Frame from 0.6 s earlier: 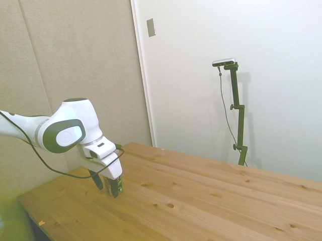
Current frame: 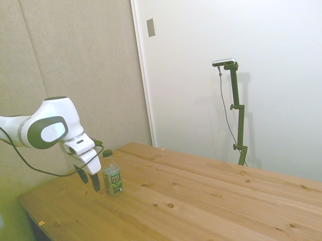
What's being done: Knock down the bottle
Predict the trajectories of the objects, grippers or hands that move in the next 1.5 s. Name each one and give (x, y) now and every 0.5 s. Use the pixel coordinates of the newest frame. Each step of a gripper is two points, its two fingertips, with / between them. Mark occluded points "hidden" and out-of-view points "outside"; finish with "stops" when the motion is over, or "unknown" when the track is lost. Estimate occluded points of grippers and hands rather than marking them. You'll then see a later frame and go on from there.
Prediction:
gripper: (98, 189)/(87, 181) (92, 174)/(86, 169) (94, 165)/(92, 164) (100, 162)/(100, 162)

